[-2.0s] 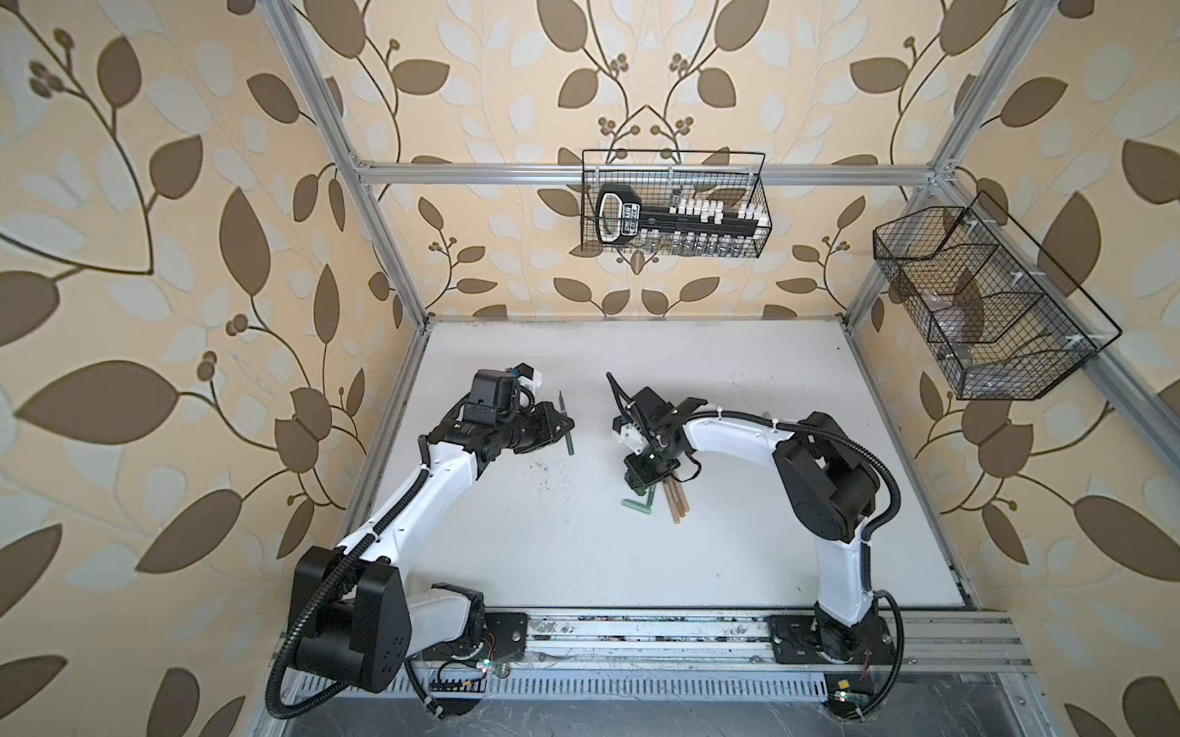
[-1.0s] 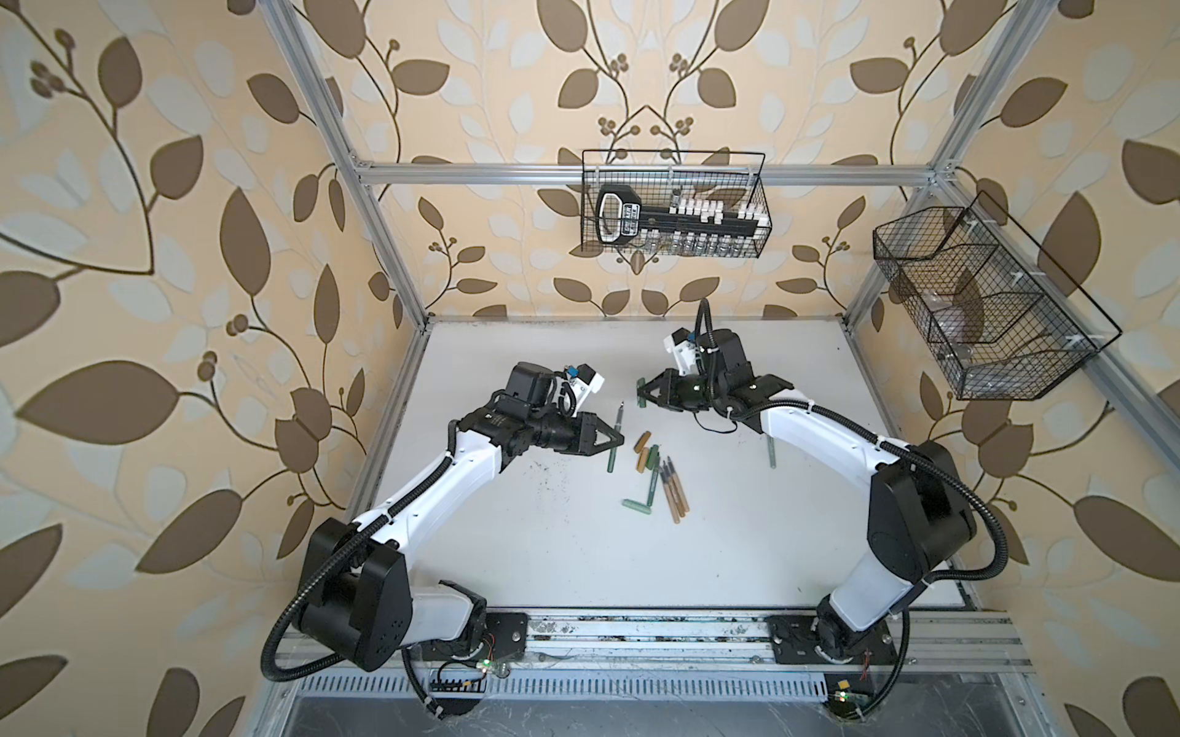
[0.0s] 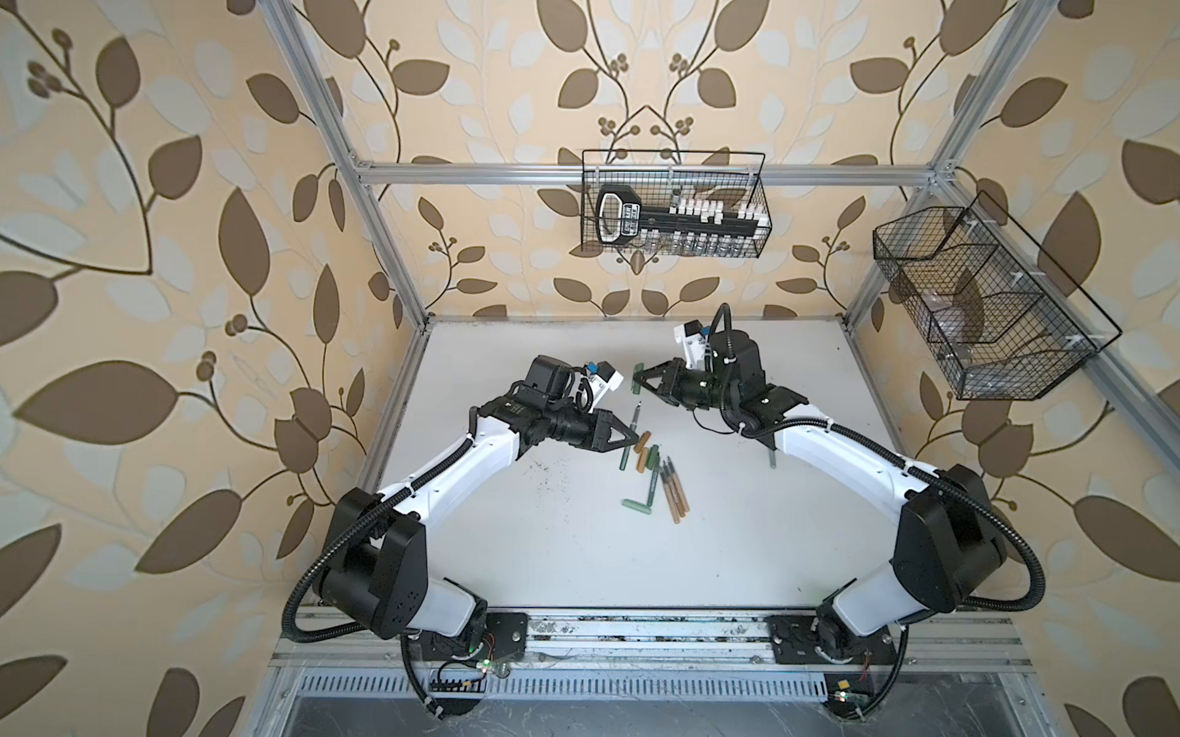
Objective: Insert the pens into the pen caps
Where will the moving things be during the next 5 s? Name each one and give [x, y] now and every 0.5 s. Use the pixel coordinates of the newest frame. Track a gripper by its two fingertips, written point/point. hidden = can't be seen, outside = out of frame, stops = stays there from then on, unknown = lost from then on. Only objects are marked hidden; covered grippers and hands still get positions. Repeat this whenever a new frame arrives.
dark green pen: [631, 437] [627, 434] [624, 432] [623, 431] [623, 431] [623, 428] [627, 420] [634, 410] [640, 400] [677, 410] [721, 426]
robot's left gripper: [634, 439]/[637, 439] [632, 437]/[635, 437] [627, 432]/[630, 433] [628, 433]/[631, 433] [629, 433]/[632, 434] [628, 430]/[631, 431] [623, 420]/[626, 420] [623, 415]/[625, 415] [641, 398]/[643, 397] [625, 373]/[637, 372] [590, 399]/[618, 399]
robot's right gripper: [636, 377]/[638, 379] [636, 381]/[638, 382] [635, 379]/[637, 380] [635, 378]/[637, 379] [635, 377]/[637, 379] [630, 381]/[632, 383] [623, 389]/[625, 390] [623, 388]/[625, 389] [639, 376]/[641, 377] [649, 386]/[651, 387] [705, 408]/[707, 409]

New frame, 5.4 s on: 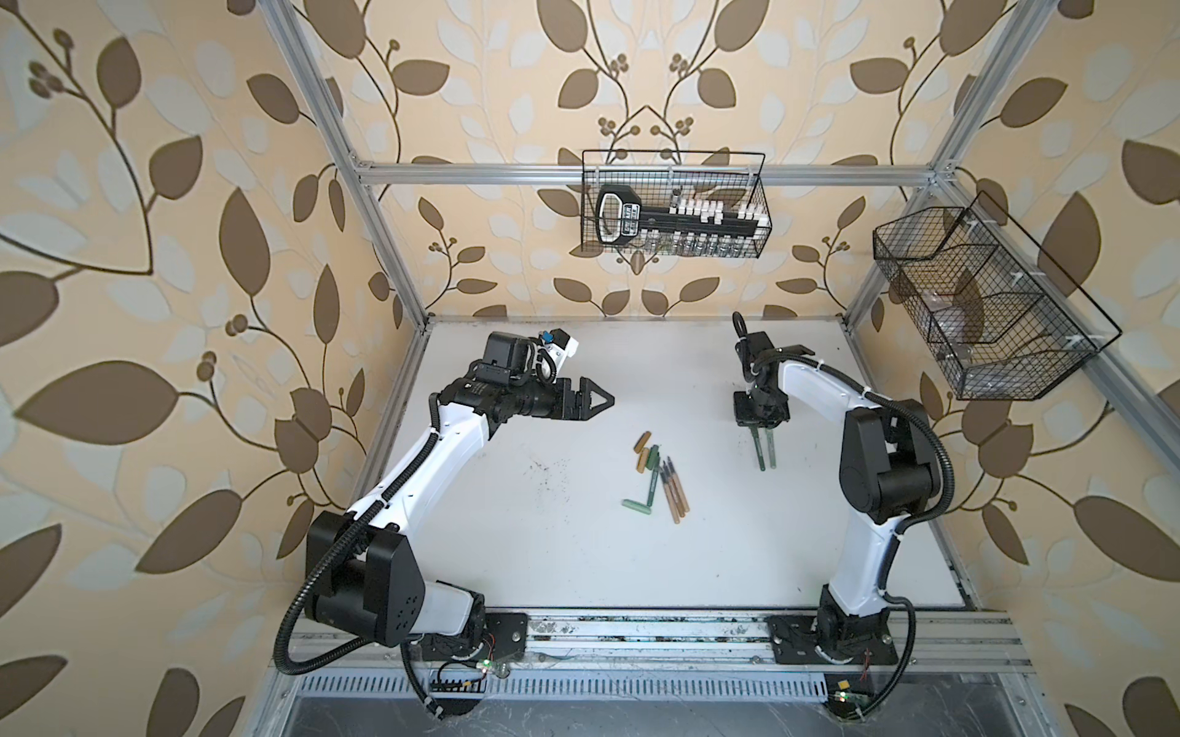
green pen: [653, 485] [653, 485] [653, 485] [653, 485] [653, 485] [653, 485] [651, 479] [652, 476] [645, 453] [623, 426] [611, 413]
robot's left gripper: [581, 400]/[612, 401] [576, 410]/[608, 410] [557, 426]/[594, 422] [551, 425]/[590, 417] [548, 431]/[587, 423] [550, 429]/[589, 421] [549, 427]/[588, 420] [550, 427]/[588, 420] [555, 426]/[592, 419] [592, 411]/[611, 405] [607, 403]/[612, 401]
robot's right gripper: [752, 425]/[755, 425] [760, 431]/[769, 430] [685, 444]/[705, 437] [648, 472]/[665, 466] [648, 486]/[661, 482] [647, 496]/[660, 492] [649, 492]/[658, 490] [655, 492]/[660, 491] [648, 473]/[651, 473] [622, 445]/[624, 445] [602, 420]/[604, 420]

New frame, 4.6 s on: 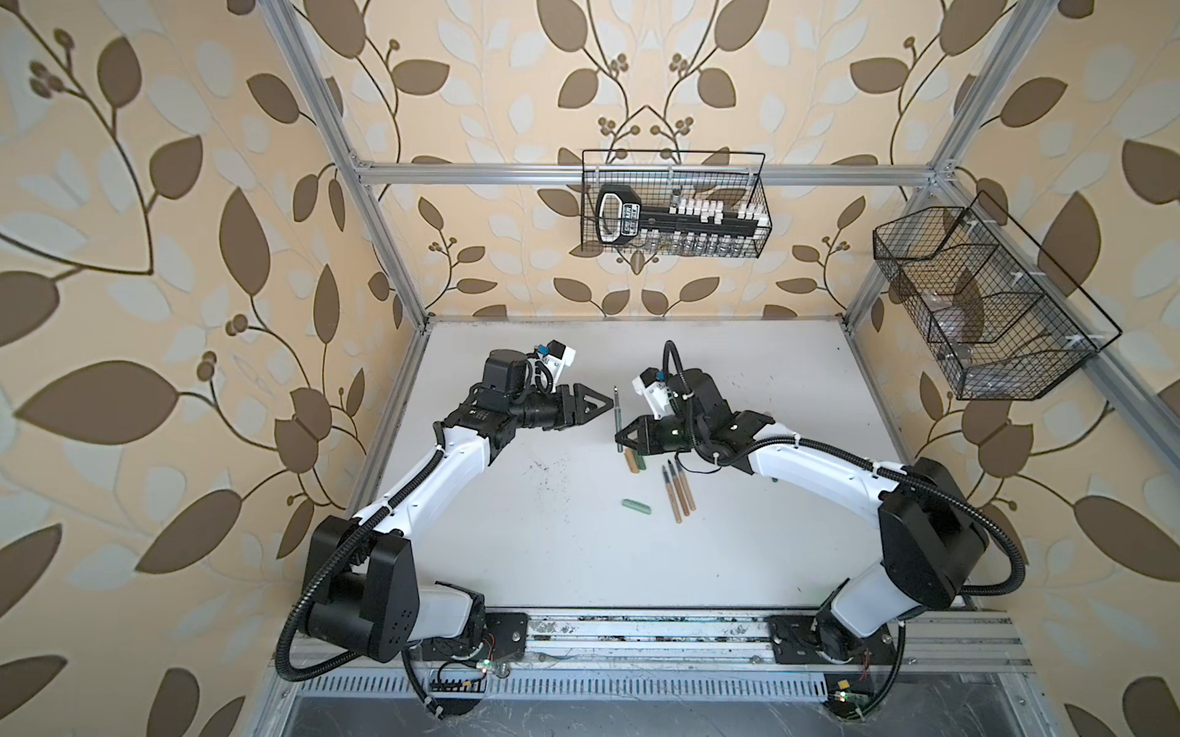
green pen: [618, 420] [609, 412] [601, 404] [588, 420] [581, 432] stops
robot's left gripper: [597, 407]/[612, 403] [607, 401]/[610, 399] [603, 405]/[606, 404] [589, 430]/[592, 429] stops
robot's right gripper: [617, 438]/[619, 438] [601, 419]/[603, 418] [605, 420]/[613, 421] [632, 428]/[646, 428] [638, 458]/[651, 455] [637, 435]/[653, 433] [628, 434]/[644, 432] [636, 448]/[646, 445] [638, 443]/[647, 440] [643, 440]/[647, 439] [647, 419]/[651, 418]

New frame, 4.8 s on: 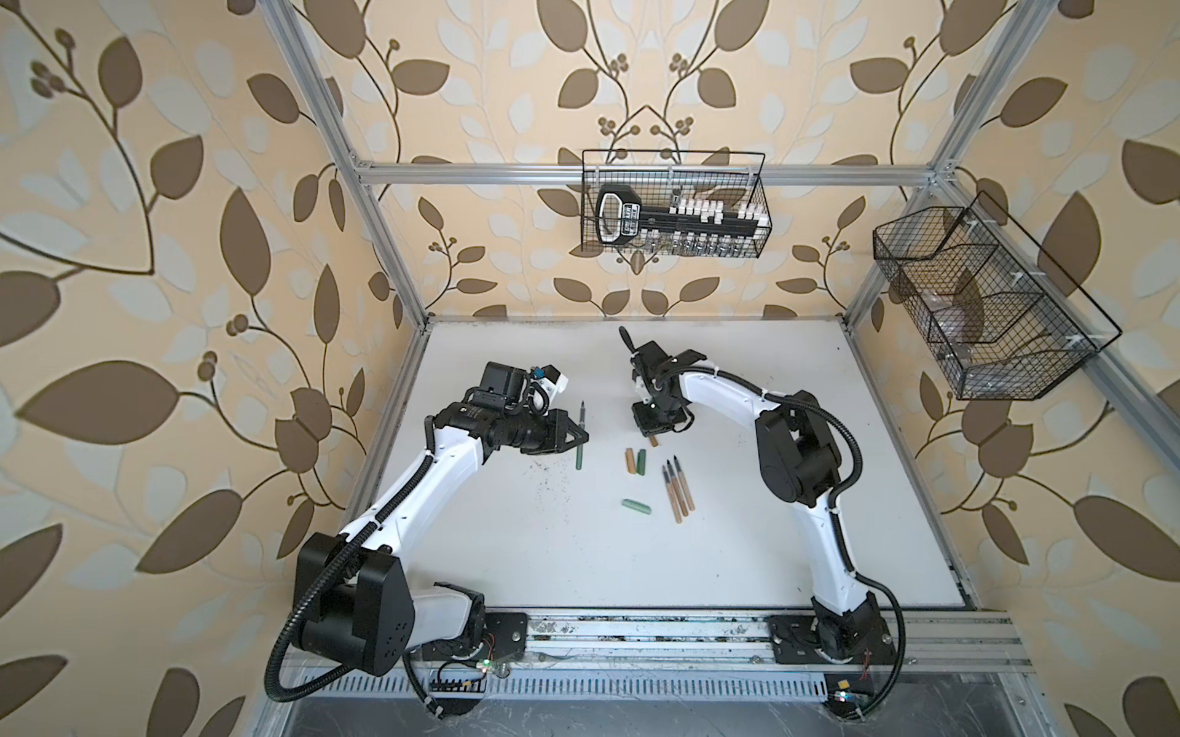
green pen: [581, 435] [596, 433] [608, 439] [608, 442] [608, 440] [607, 439] [607, 442] [605, 442] [602, 438] [602, 431] [604, 422]
orange-brown pen cap: [651, 435] [640, 392] [622, 379] [615, 386] stops
robot's left gripper: [583, 438]/[586, 438] [600, 438]/[603, 437] [612, 444]/[614, 444] [611, 446]/[614, 446] [611, 443]/[614, 443] [609, 441]/[612, 442] [608, 444]/[611, 445] [606, 445]/[608, 445] [603, 443]/[606, 443] [603, 431]/[606, 431] [605, 419]/[608, 419]
robot's right gripper: [646, 432]/[650, 431] [636, 387]/[638, 388] [619, 370]/[621, 372] [613, 378]/[615, 379] [614, 383]/[616, 384] [615, 385]/[617, 386] [615, 383]/[617, 384] [611, 387]/[613, 388] stops

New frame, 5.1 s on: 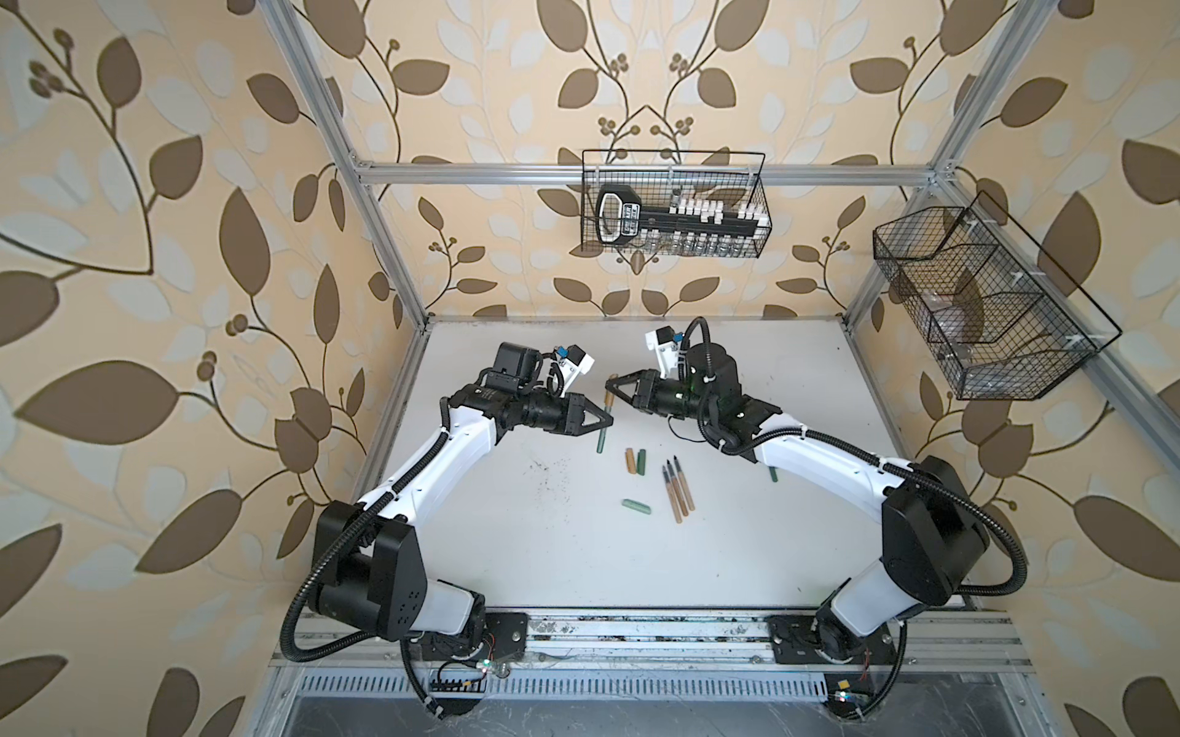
green pen: [605, 420] [612, 413] [628, 406] [675, 414] [729, 436] [755, 446] stops
orange-brown pen cap: [610, 391] [614, 387] [634, 377] [677, 389] [725, 416] [751, 428] [759, 433] [758, 433] hidden hidden hidden
robot's left gripper: [606, 418]/[609, 418] [613, 412]/[615, 412] [621, 397]/[623, 396] [577, 377]/[602, 377] [564, 385]/[594, 381] [563, 397]/[598, 390] [572, 395]/[610, 385] [570, 402]/[610, 393] [553, 427]/[596, 422] [540, 433]/[584, 426] [537, 432]/[581, 422]
robot's right gripper: [607, 386]/[609, 387] [610, 386]/[613, 386] [623, 375]/[625, 375] [678, 380]/[681, 382] [726, 420]/[729, 420] [753, 430]/[757, 430] [752, 431]/[766, 431] [720, 420]/[742, 417] [644, 456]/[664, 452] [636, 461]/[656, 458] [645, 469]/[656, 466]

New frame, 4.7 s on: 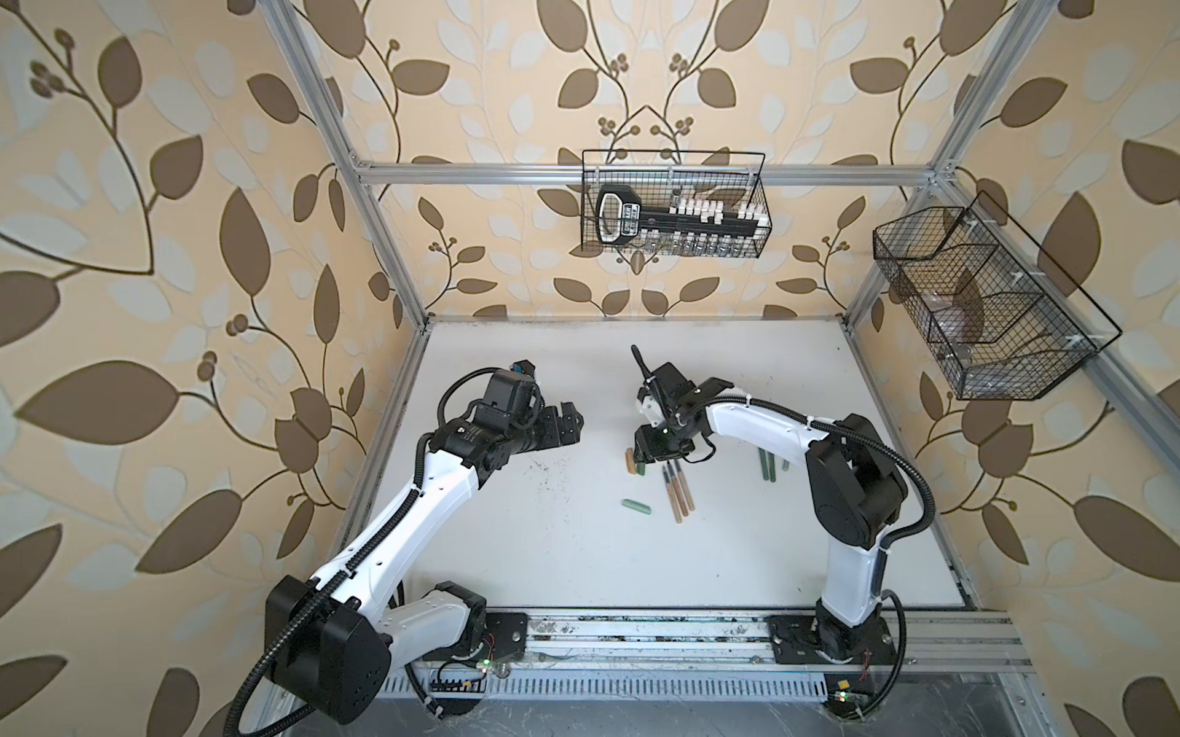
tan pen: [684, 483] [684, 483] [684, 483] [684, 483] [684, 483] [688, 484] [693, 486] [695, 486] [704, 486] [712, 483] [714, 484]
robot's left gripper: [536, 430]/[581, 421] [537, 437]/[581, 427] [535, 441]/[578, 429] [536, 443]/[579, 430] [542, 448]/[584, 436] [579, 450]/[618, 442] [601, 443]/[635, 437] [611, 454]/[642, 449] [637, 426]/[663, 424] [641, 437]/[667, 435] [634, 450]/[660, 449]
robot's right gripper: [635, 460]/[655, 457] [650, 472]/[659, 469] [663, 478]/[673, 475] [666, 490]/[678, 486] [672, 478]/[684, 474] [680, 477]/[692, 473] [684, 490]/[693, 486] [690, 492]/[693, 490] [699, 495]/[702, 494] [707, 483]/[709, 482] [707, 485]/[710, 484]

